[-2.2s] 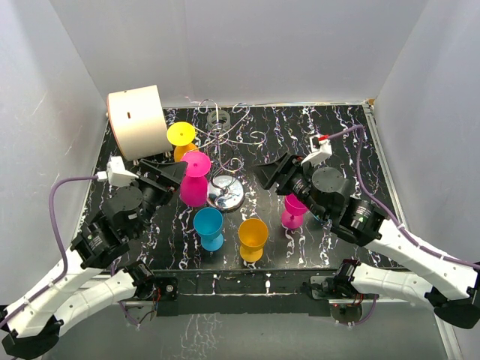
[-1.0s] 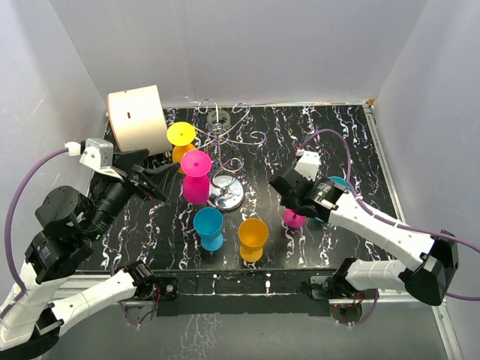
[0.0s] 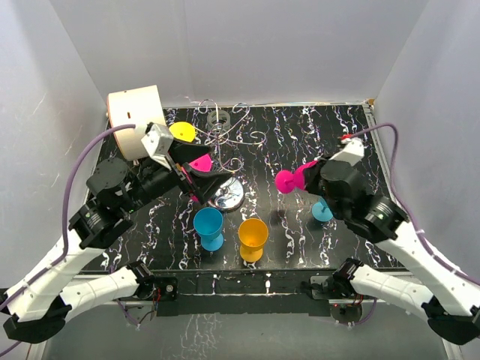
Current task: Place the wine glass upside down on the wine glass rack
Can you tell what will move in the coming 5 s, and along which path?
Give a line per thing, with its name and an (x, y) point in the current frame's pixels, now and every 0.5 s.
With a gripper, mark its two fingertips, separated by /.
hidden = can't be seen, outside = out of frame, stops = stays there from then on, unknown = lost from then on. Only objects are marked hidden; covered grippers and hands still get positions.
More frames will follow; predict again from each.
pink wine glass: (305, 177) (339, 141) (336, 118) (322, 116) (308, 115) (288, 115) (283, 118) (270, 119) (259, 141) (260, 169) (255, 179)
robot's left gripper: (213, 149)/(232, 172) (260, 148)/(269, 163) (279, 128)/(283, 128) (277, 108)/(278, 105) (275, 97)/(276, 94) (270, 89)/(270, 88) (267, 88)/(268, 88) (256, 85)/(257, 85) (261, 117)/(262, 118) (271, 156)/(271, 158) (267, 167)/(268, 169)
robot's right gripper: (305, 169)/(307, 170) (351, 143)/(352, 144) (356, 125)/(356, 125) (339, 128)/(340, 128) (325, 132)/(325, 132) (297, 138)/(297, 137) (297, 140)/(299, 138) (310, 145)/(320, 142) (307, 137)/(316, 132) (290, 138)/(296, 140) (279, 135)/(286, 142)

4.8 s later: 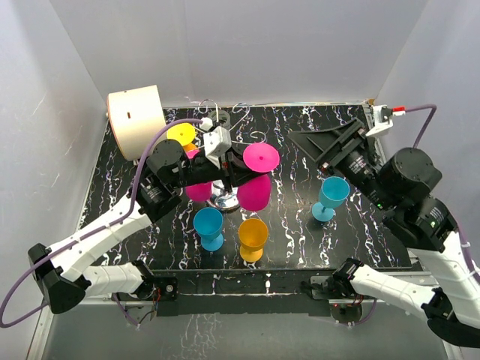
pink wine glass: (257, 177) (251, 182) (250, 184) (262, 187) (268, 188) (263, 188) (255, 184) (252, 172) (243, 162) (231, 160) (223, 164)
robot's left gripper: (268, 166)/(269, 169) (262, 171)/(263, 173) (260, 173)/(262, 178) (252, 177)/(259, 191) (254, 177)/(260, 175) (251, 175)/(251, 175) (244, 172)/(244, 172) (246, 158)/(246, 157) (228, 138)/(228, 138) (219, 144)/(219, 143) (212, 148)/(213, 147)
robot's right gripper: (288, 133)/(293, 140) (263, 154)/(269, 160) (260, 161)/(261, 162) (267, 164)/(268, 165) (275, 167)/(275, 168) (267, 171)/(268, 171) (262, 167)/(267, 173) (294, 153)/(298, 162) (303, 156)/(308, 165) (298, 155)/(304, 165) (296, 157)/(302, 167)

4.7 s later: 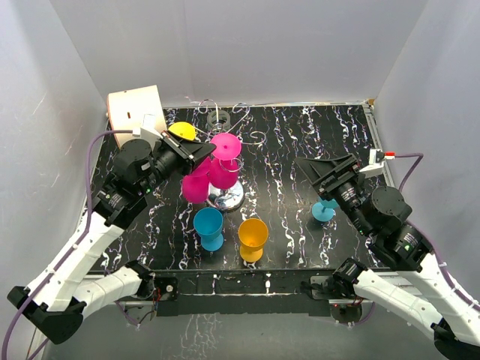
pink wine glass: (225, 161) (223, 166) (226, 170) (229, 171) (233, 172) (235, 168) (235, 175) (235, 182) (234, 183) (233, 181) (233, 180)
robot's left gripper: (214, 145)/(214, 145) (212, 150)/(213, 149) (218, 154)/(218, 154) (220, 156)/(221, 156) (226, 156)/(226, 155) (229, 152)/(229, 152) (228, 149)/(229, 148) (225, 152)/(230, 149) (222, 145)/(229, 141) (190, 137)/(206, 137) (156, 137)/(187, 141)
robot's right gripper: (296, 158)/(302, 167) (296, 157)/(301, 167) (290, 158)/(296, 169) (287, 158)/(294, 169) (286, 158)/(293, 169) (286, 158)/(293, 169) (286, 158)/(293, 169) (286, 158)/(293, 169) (287, 161)/(298, 173) (311, 178)/(328, 187) (318, 189)/(332, 193)

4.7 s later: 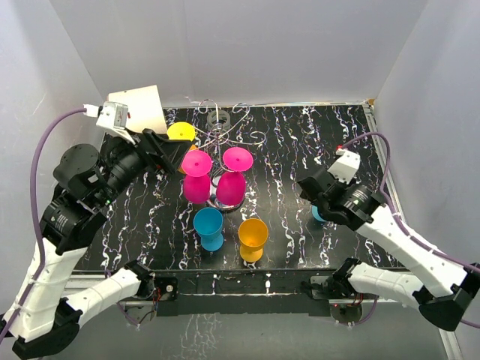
blue wine glass: (331, 197) (331, 197) (331, 194) (330, 178) (335, 148) (336, 131) (339, 123) (341, 116) (330, 115) (327, 111) (312, 108)
robot's left gripper: (169, 135)/(191, 139) (148, 139)/(180, 143) (151, 133)/(184, 140) (168, 127)/(198, 137) (216, 115)/(236, 123) (275, 129)/(286, 131) (297, 117)/(305, 112) (310, 100)/(315, 96) (312, 88)/(314, 86) (316, 83)/(317, 83) (312, 80)/(314, 80)
robot's right gripper: (311, 188)/(329, 195) (323, 185)/(337, 189) (318, 186)/(322, 187) (321, 175)/(323, 176) (345, 141)/(347, 142) (344, 133)/(345, 133) (349, 129)/(350, 129) (349, 129)/(350, 129) (333, 137)/(334, 136) (323, 139)/(324, 138) (316, 147)/(327, 146)

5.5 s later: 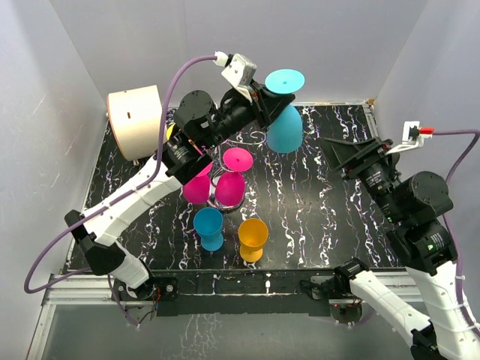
blue wine glass: (285, 114) (283, 126) (282, 132) (281, 136) (280, 140) (282, 138) (286, 134) (260, 139) (250, 141) (247, 143) (253, 145)
robot's left gripper: (292, 93)/(294, 95) (292, 113)/(294, 115) (291, 115)/(293, 116) (291, 124)/(293, 126) (291, 129)/(293, 131) (278, 123)/(291, 144) (227, 120)/(247, 143) (197, 128)/(221, 147) (203, 131)/(227, 150) (206, 132)/(230, 151) (210, 132)/(233, 151)
robot's right gripper: (317, 137)/(329, 139) (300, 120)/(308, 129) (310, 106)/(314, 118) (303, 109)/(305, 117) (294, 115)/(295, 117) (301, 114)/(301, 116) (294, 110)/(295, 112) (258, 113)/(259, 114) (248, 116)/(249, 117) (246, 120)/(246, 121) (252, 120)/(252, 121)

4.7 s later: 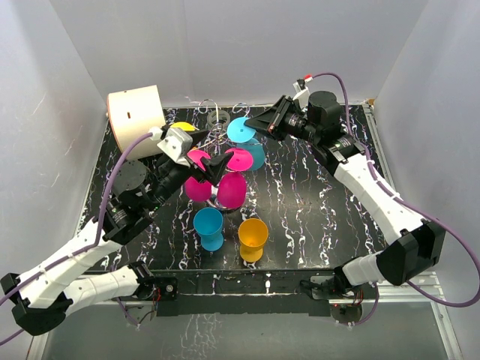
blue wine glass: (247, 144) (255, 145) (262, 144) (265, 143) (261, 147) (255, 158) stops
robot's left gripper: (210, 132)/(233, 151) (208, 132)/(232, 151) (204, 130)/(229, 149) (199, 129)/(224, 147) (198, 128)/(224, 147) (200, 129)/(226, 150) (228, 142)/(246, 174) (263, 174)/(268, 194) (258, 234)/(260, 247) (256, 247)/(256, 253) (259, 245)/(259, 246)
robot's right gripper: (246, 121)/(247, 122) (256, 121)/(257, 122) (262, 121)/(263, 122) (265, 119)/(266, 120) (259, 122)/(260, 123) (257, 119)/(266, 126) (275, 119)/(286, 128) (289, 149)/(300, 160) (290, 154)/(300, 165) (291, 155)/(301, 167) (297, 156)/(307, 167)

